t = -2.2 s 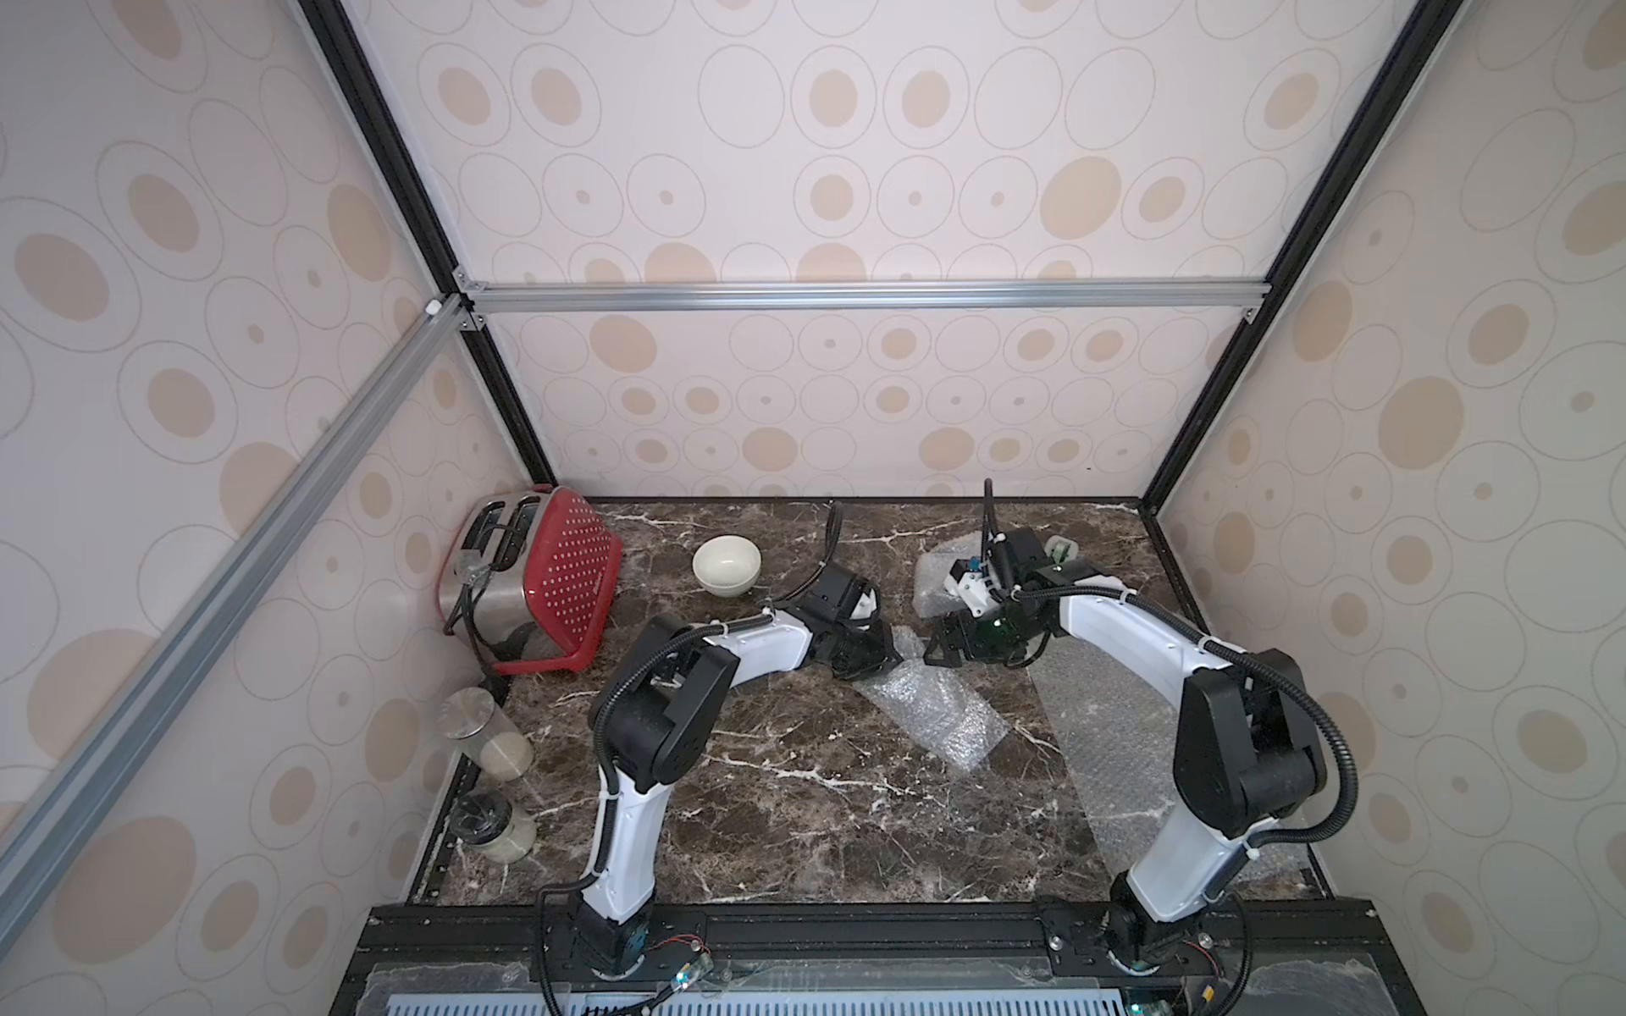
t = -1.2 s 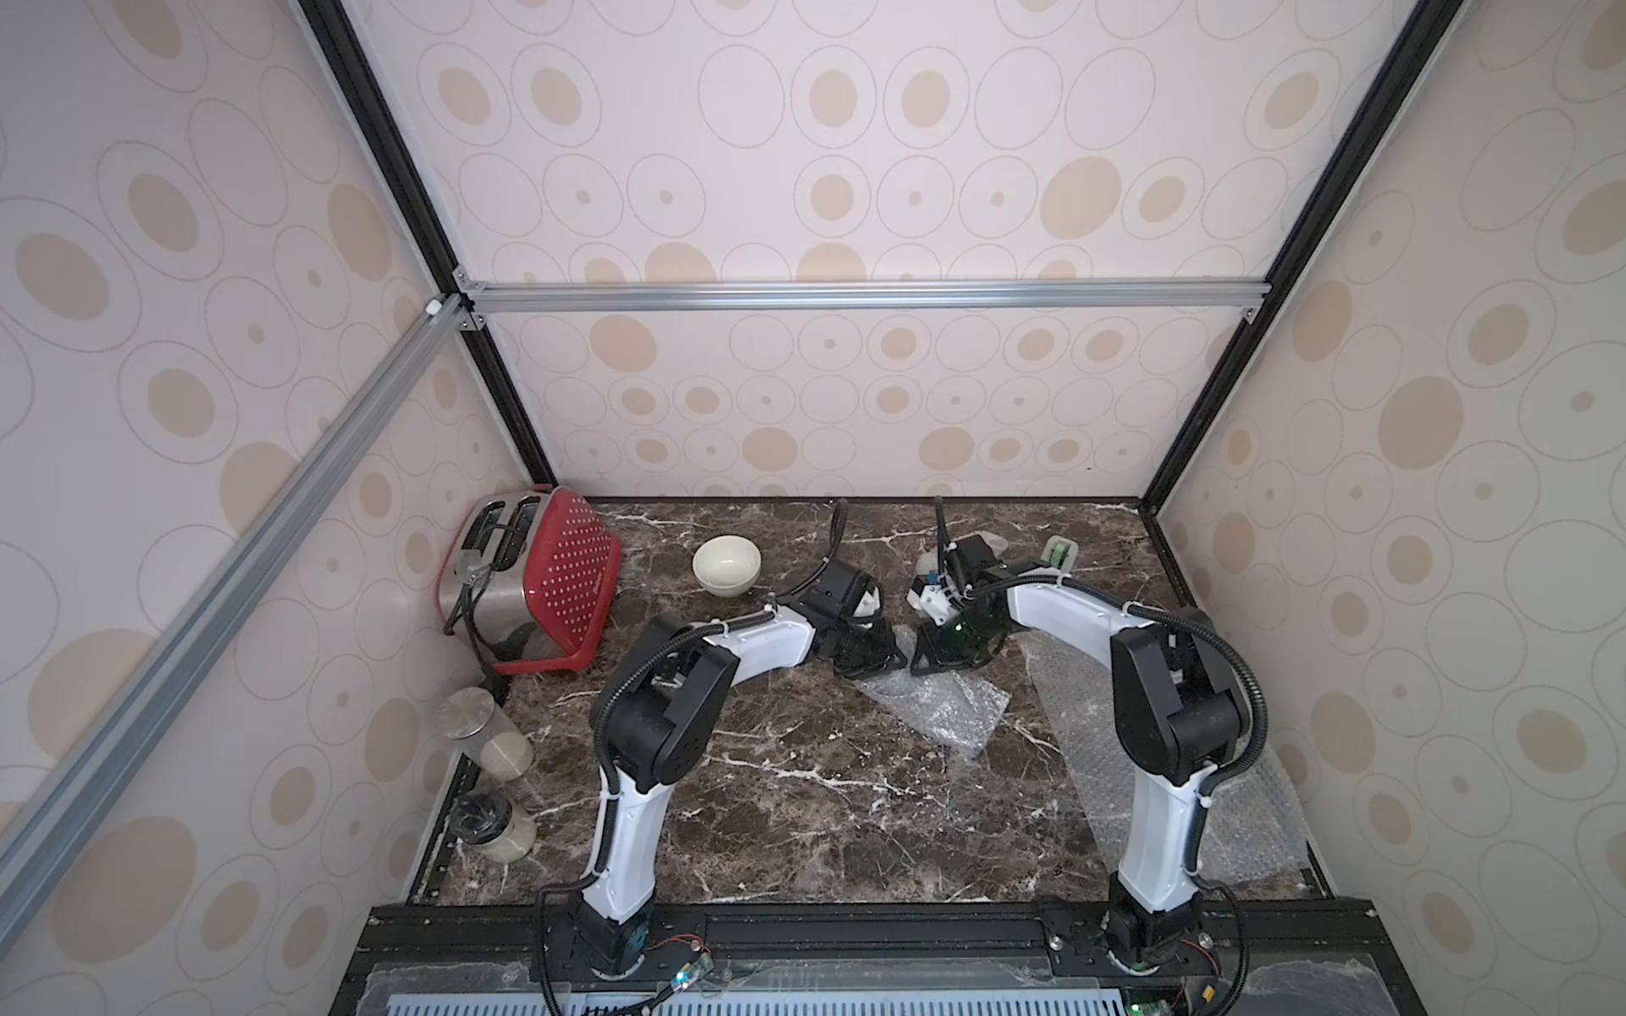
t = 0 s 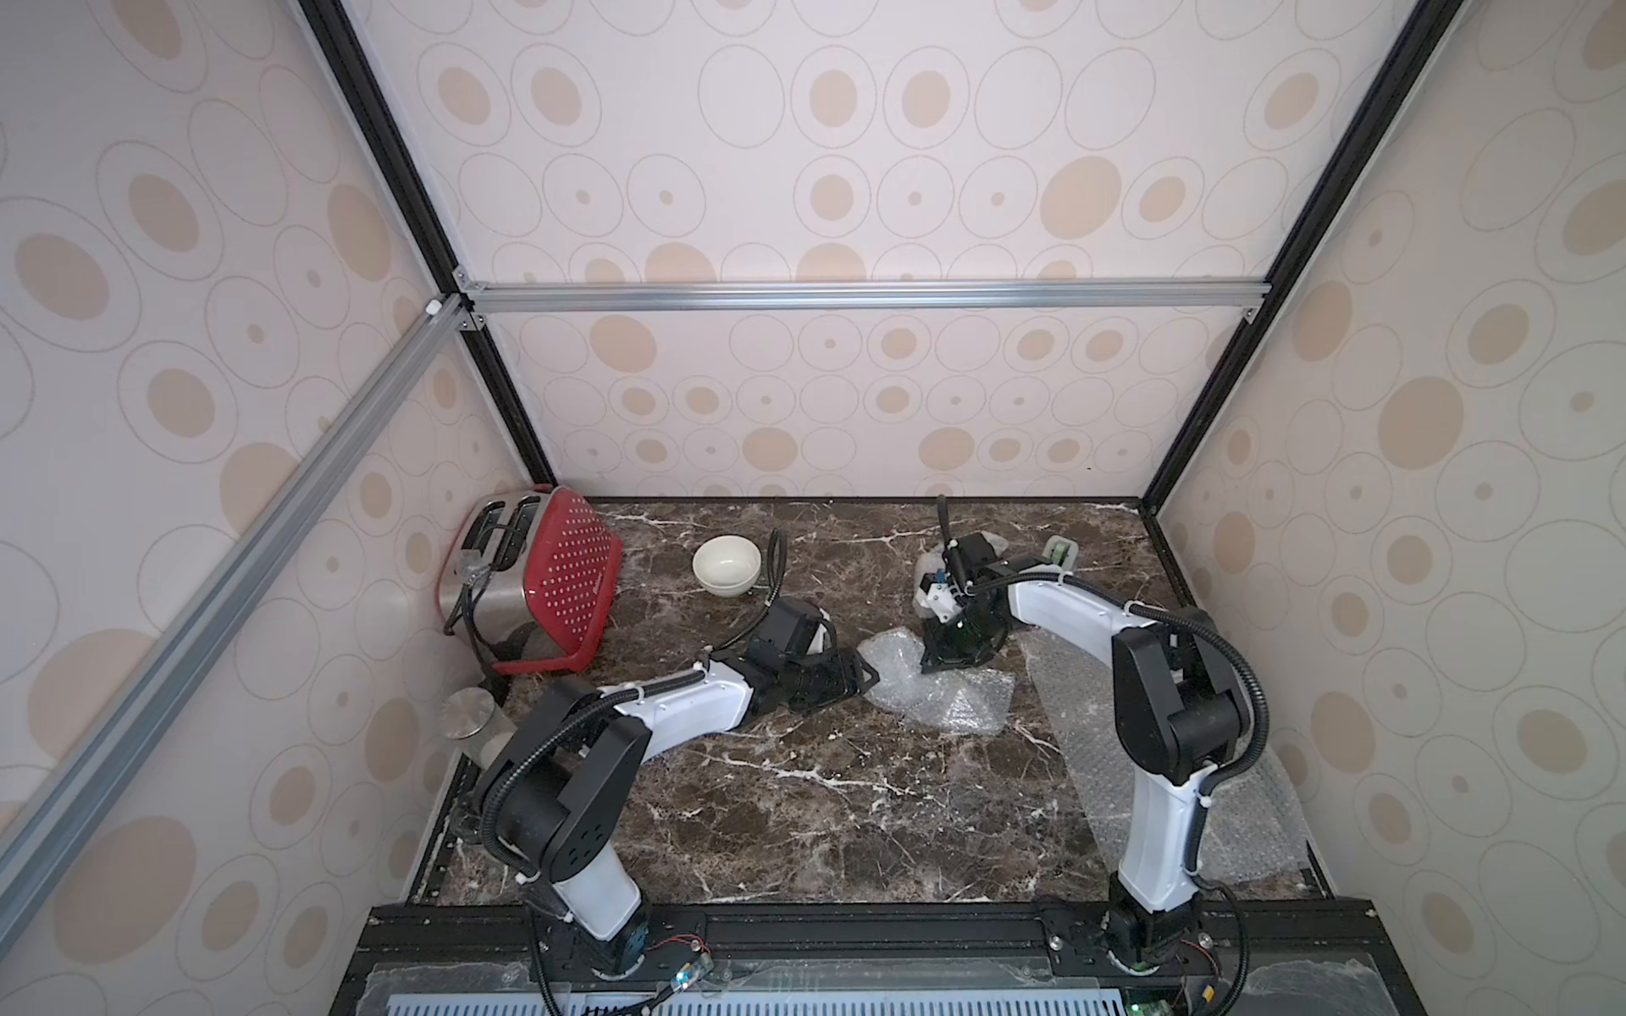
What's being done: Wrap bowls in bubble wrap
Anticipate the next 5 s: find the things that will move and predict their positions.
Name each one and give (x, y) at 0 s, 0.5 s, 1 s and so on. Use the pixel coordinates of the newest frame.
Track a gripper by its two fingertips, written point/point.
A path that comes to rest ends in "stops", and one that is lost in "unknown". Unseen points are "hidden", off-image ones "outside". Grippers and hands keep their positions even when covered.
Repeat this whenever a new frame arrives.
bubble-wrapped bowl: (930, 683) (929, 683) (926, 684) (919, 685) (905, 683) (894, 681) (887, 667) (875, 660) (866, 663) (869, 665) (881, 665)
robot's left gripper: (843, 692)/(877, 678) (846, 686)/(882, 667) (866, 672)/(881, 665) (843, 672)/(858, 667) stops
robot's right gripper: (924, 669)/(928, 669) (922, 670)/(926, 670) (918, 668)/(923, 668) (927, 653)/(949, 654) (965, 689)/(990, 695) (962, 692)/(967, 694) (945, 649)/(945, 649) (872, 615)/(873, 616) (832, 631)/(833, 631) (839, 642)/(840, 643) (887, 627)/(913, 631)

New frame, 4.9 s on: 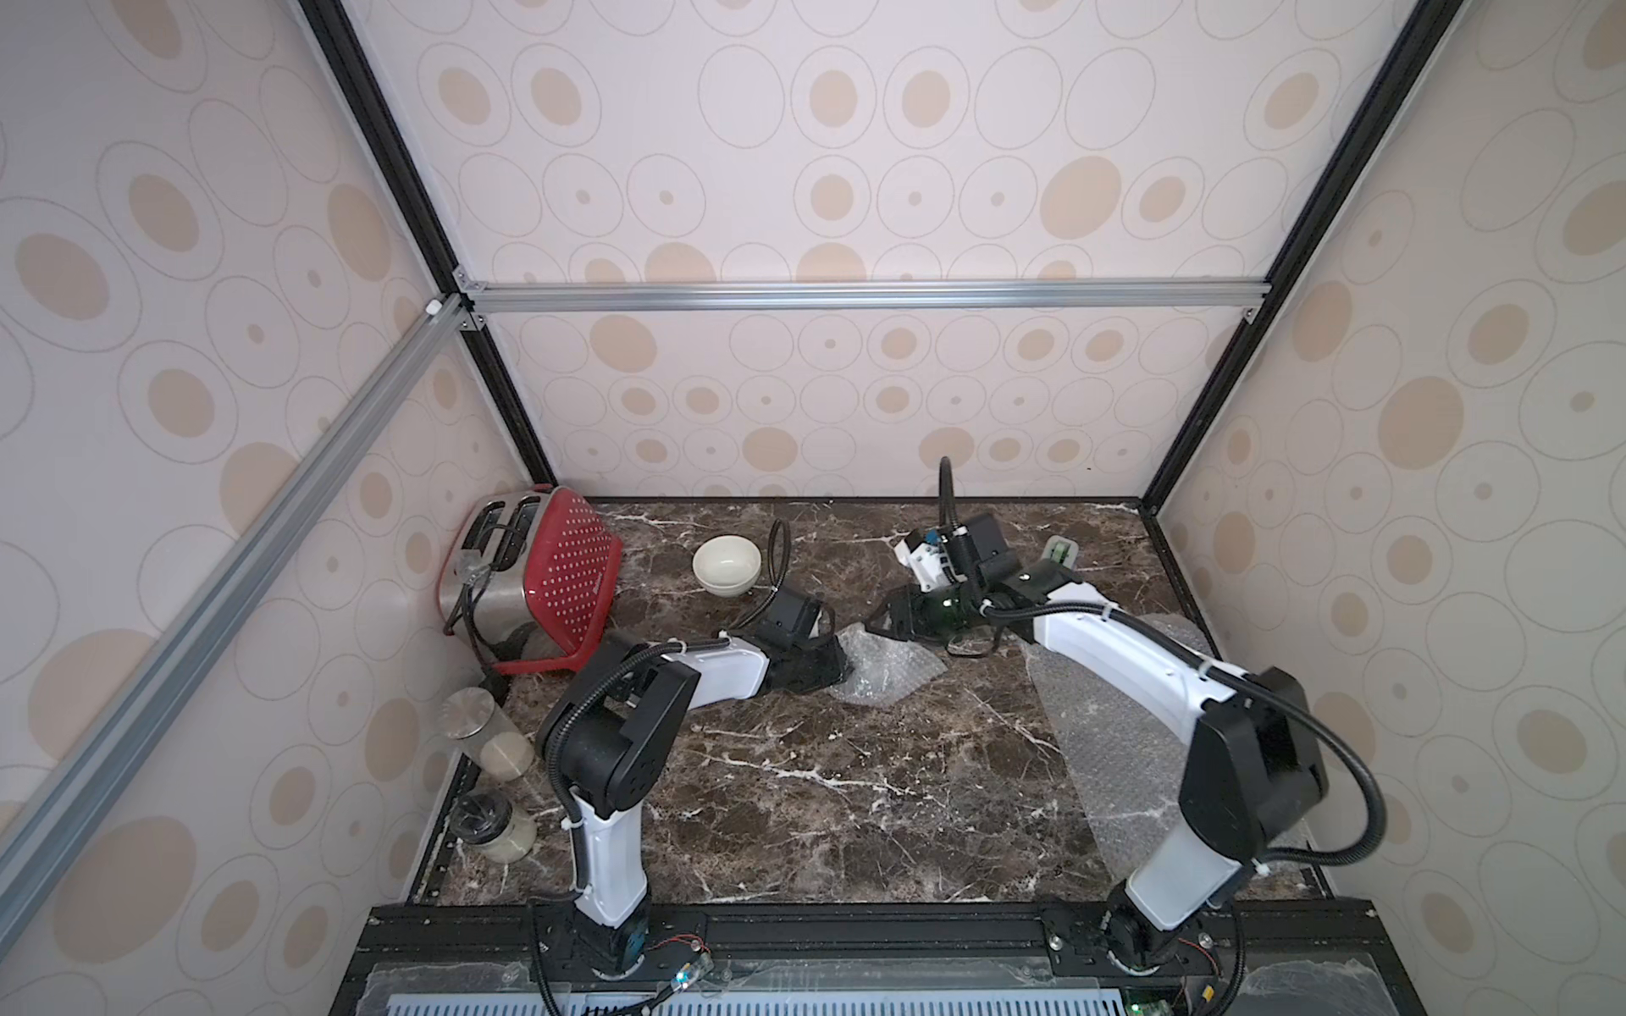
robot's right gripper: (867, 626)/(889, 631) (951, 687)/(991, 695) (939, 681)/(975, 699) (947, 641)/(973, 658) (943, 627)/(976, 649) (946, 620)/(971, 636) (949, 623)/(951, 624) (869, 612)/(870, 613) (846, 645)/(847, 645) stops

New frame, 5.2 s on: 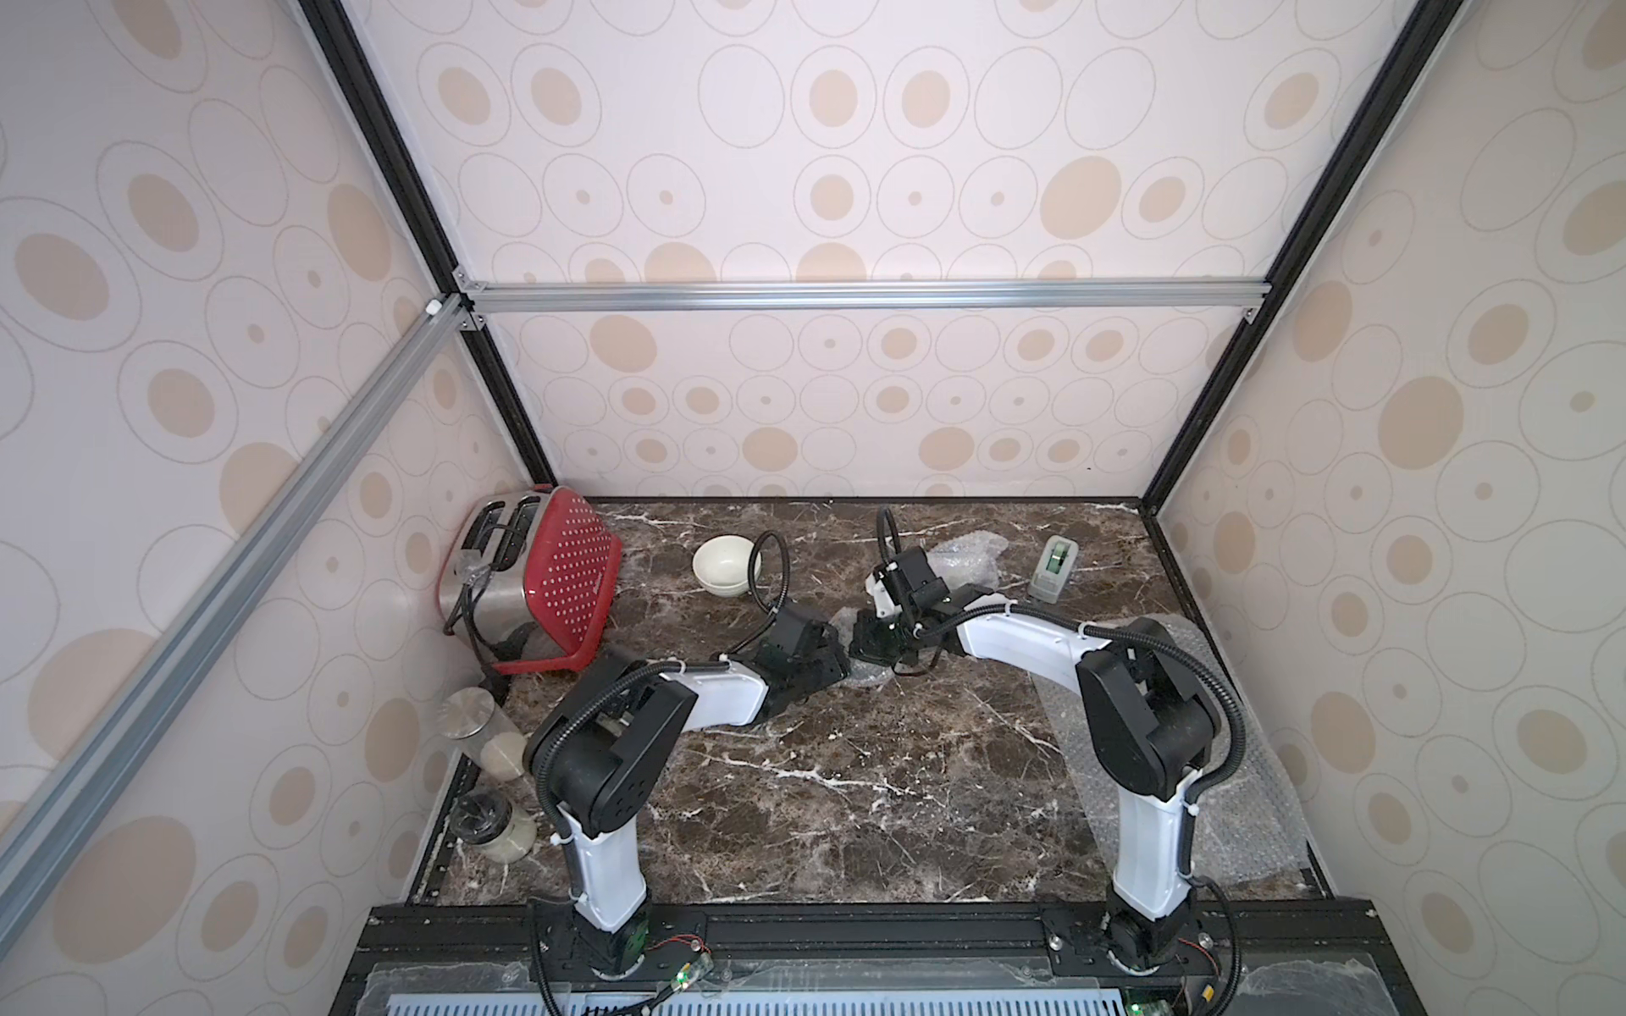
robot's left gripper: (821, 671)/(852, 656) (807, 639)/(840, 622) (809, 676)/(841, 663) (827, 676)/(865, 667) (821, 675)/(861, 664) (819, 667)/(853, 653) (824, 670)/(867, 651) (825, 657)/(858, 639) stops
robot's right gripper: (851, 654)/(852, 654) (852, 660)/(854, 660) (841, 654)/(855, 657) (823, 644)/(855, 655) (824, 640)/(854, 653) (826, 638)/(856, 651) (829, 634)/(860, 647) (830, 627)/(860, 640) (835, 626)/(863, 640) (877, 620)/(908, 634) (890, 656)/(923, 670)

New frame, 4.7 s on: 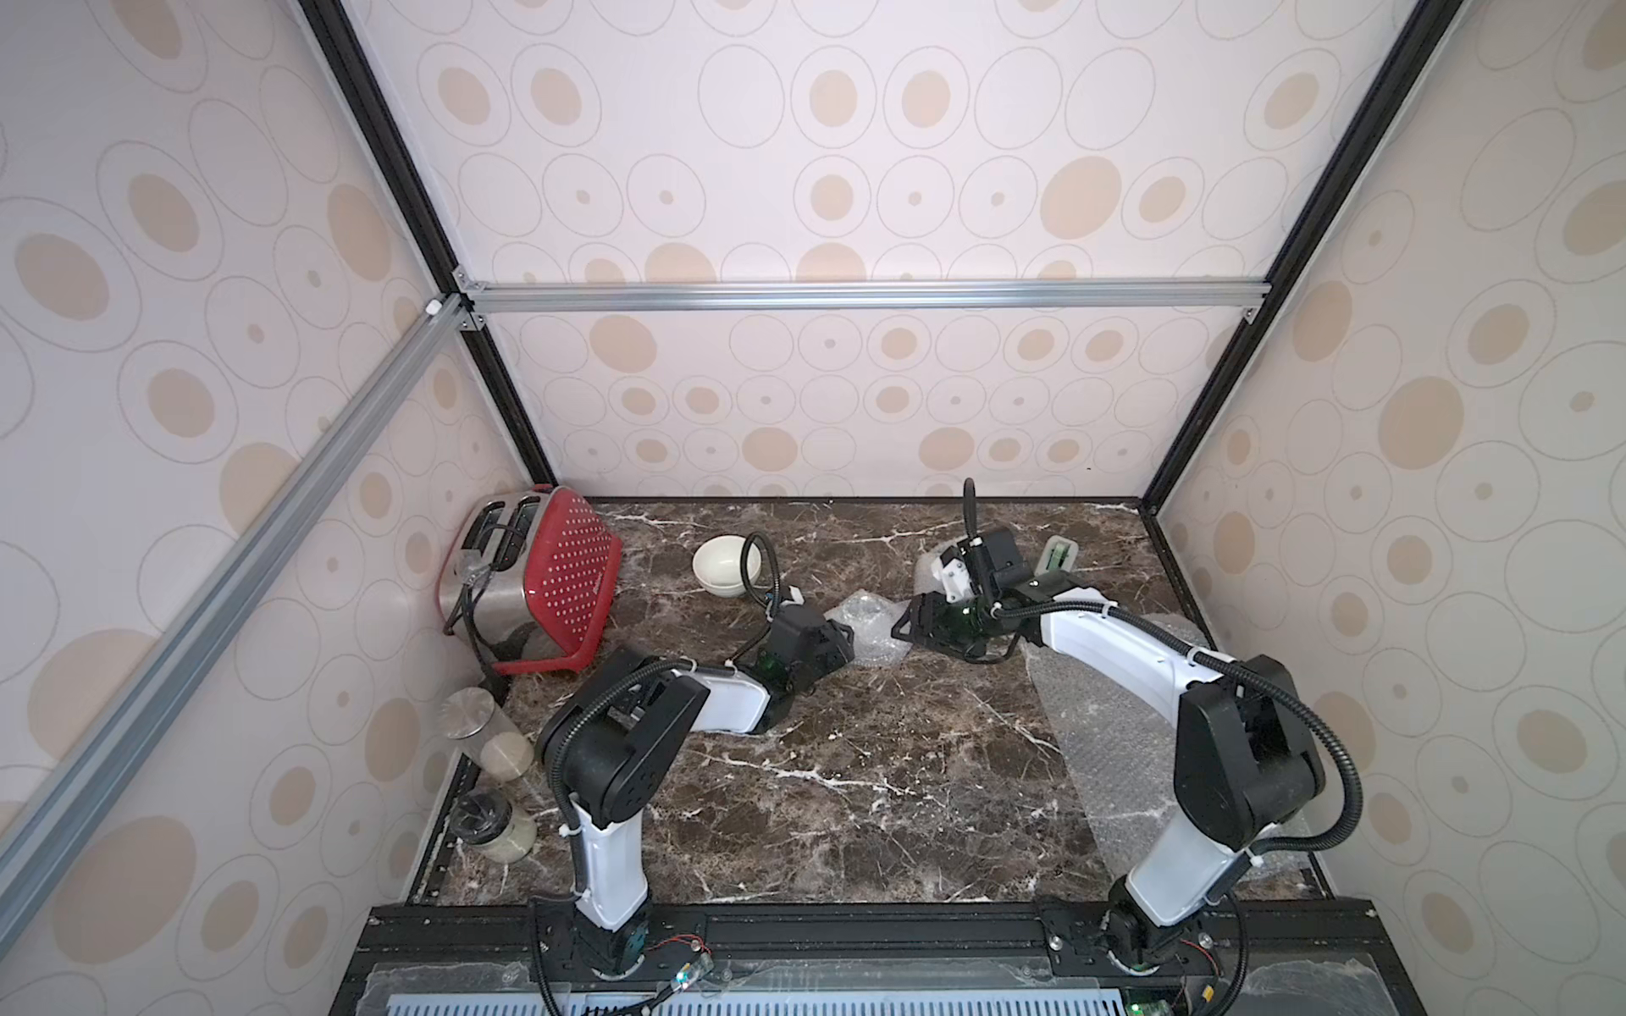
bubble-wrapped bowl: (866, 627) (866, 627) (869, 627) (866, 627) (872, 639) (886, 669) (894, 682) (899, 683) (894, 683) stops
robot's left gripper: (826, 644)/(849, 631) (826, 645)/(850, 632) (829, 645)/(853, 632) (829, 649)/(853, 635) (804, 643)/(839, 623) (843, 638)/(883, 633) (841, 694)/(883, 694) (859, 686)/(904, 683) (852, 689)/(885, 684) (863, 688)/(875, 685) (851, 690)/(864, 687)
robot's right gripper: (893, 633)/(925, 645) (883, 647)/(915, 661) (881, 631)/(912, 645) (873, 635)/(901, 647) (884, 639)/(896, 642) (906, 670)/(917, 671) (912, 672)/(921, 673) (918, 676)/(927, 677) (914, 677)/(923, 678) (906, 677)/(927, 679) (950, 633)/(970, 648)

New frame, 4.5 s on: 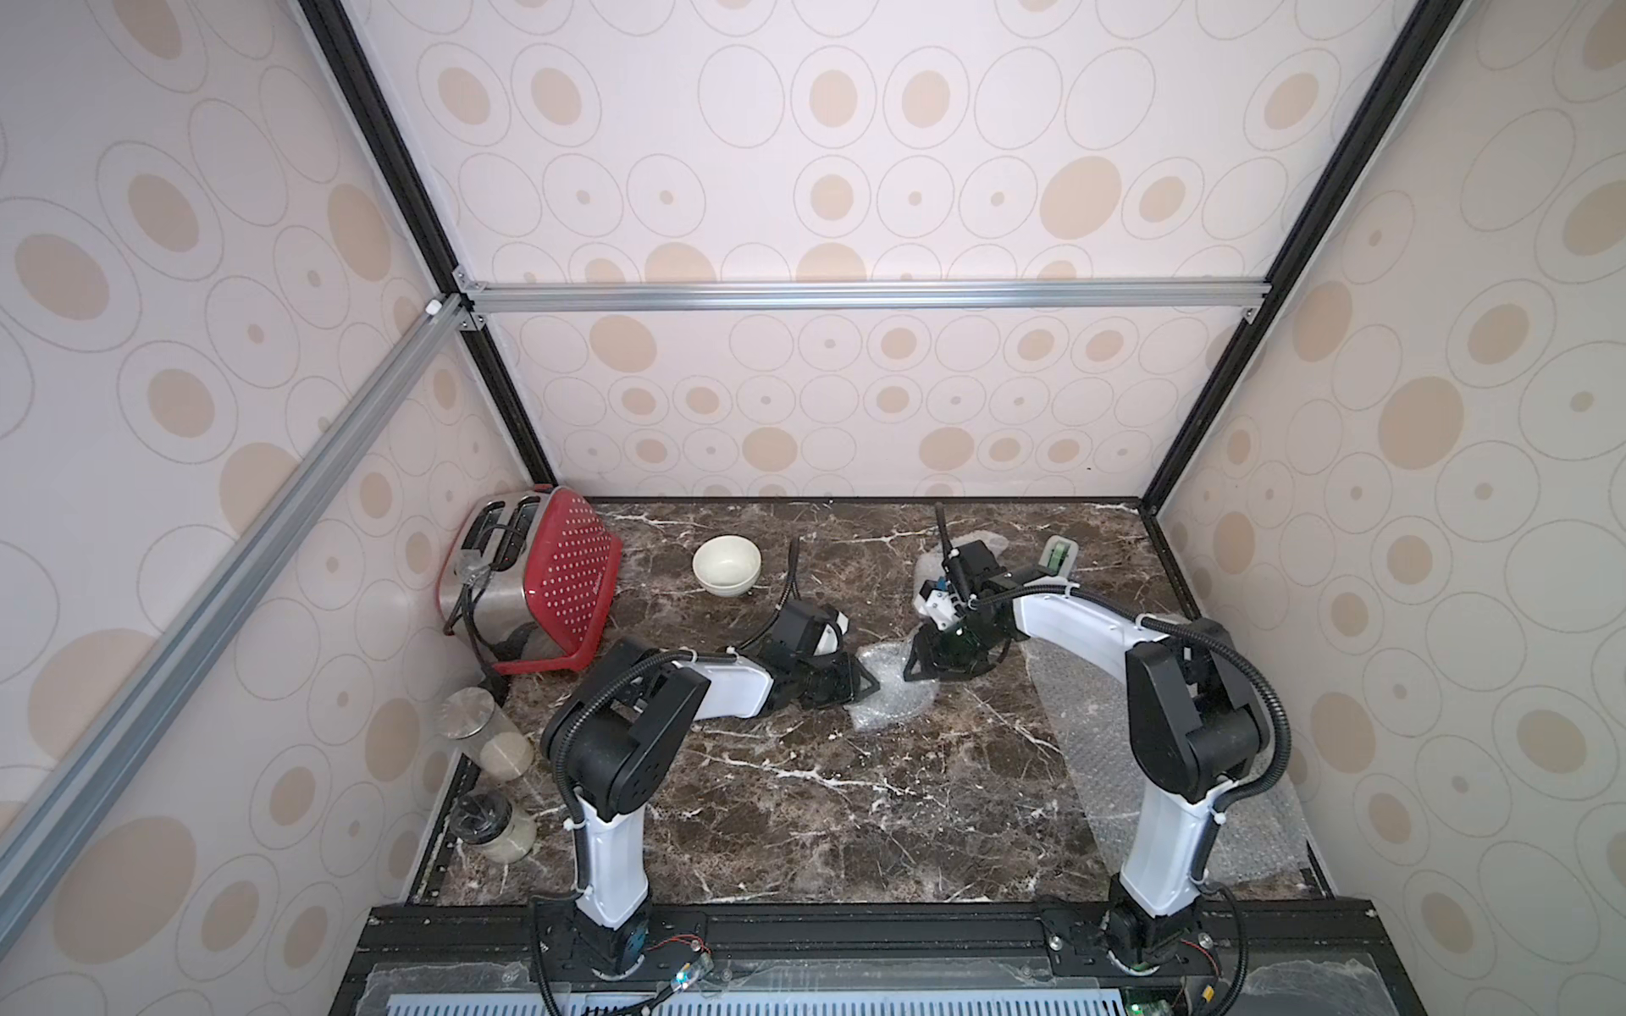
clear tape strip: hidden hidden (1049, 577) (1049, 577) (1049, 577) (1049, 577) (1049, 576) (1049, 575) (1044, 591) (1043, 601) (1042, 610)
robot's right gripper: (906, 677)/(927, 679) (950, 633)/(970, 648) (1049, 589)/(1063, 606) (1052, 558)/(1062, 569) (1047, 564)/(1055, 574) (1046, 566)/(1049, 570) (1047, 568)/(1048, 569) (1048, 573)/(1048, 574) (1037, 599)/(1038, 600) (1036, 606)/(1037, 607) (1038, 625)/(1038, 626)

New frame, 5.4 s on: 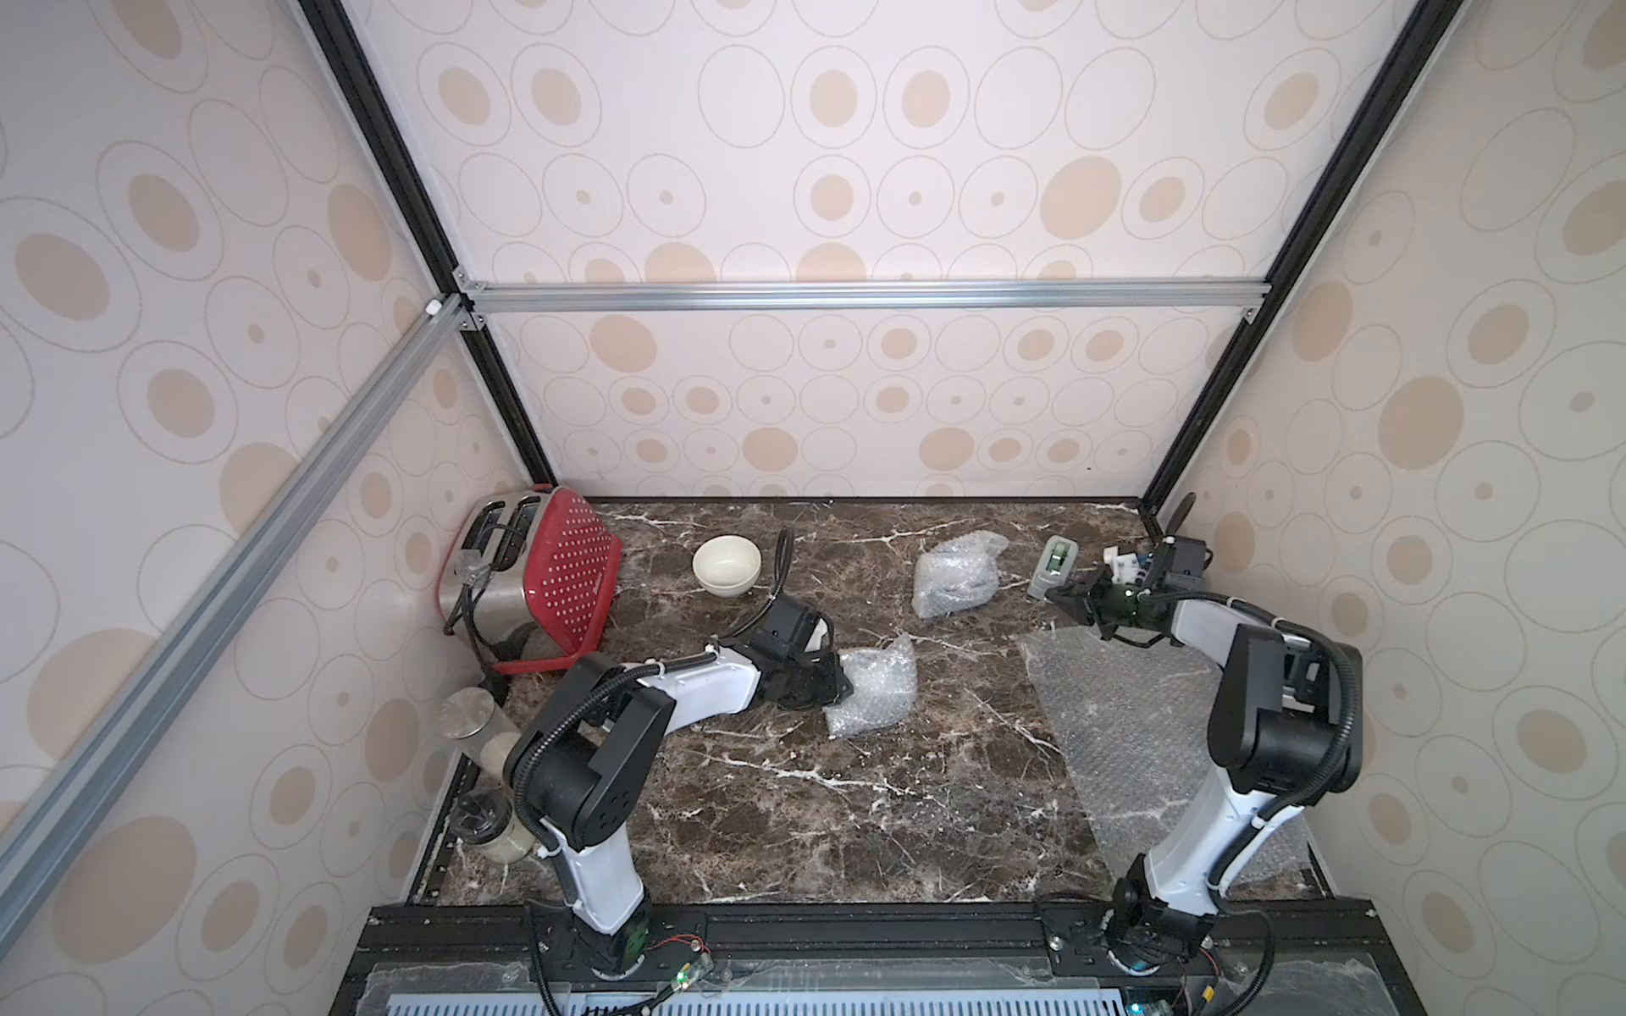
clear tape strip: (1039, 594) (1021, 587) (924, 614) (888, 652) (886, 675) (884, 685) stops
robot's left gripper: (837, 692)/(851, 689) (845, 693)/(858, 691) (862, 693)/(875, 691) (863, 694)/(876, 693) (863, 695)/(876, 693) (863, 695)/(876, 693) (862, 694)/(876, 692) (858, 696)/(875, 694) (841, 669)/(877, 667) (839, 673)/(887, 681) (842, 680)/(888, 685)
robot's right gripper: (1047, 595)/(1048, 596) (1027, 589)/(1028, 590) (919, 606)/(919, 606) (889, 655)/(890, 656) (891, 675)/(892, 675) (887, 687)/(888, 687) stops

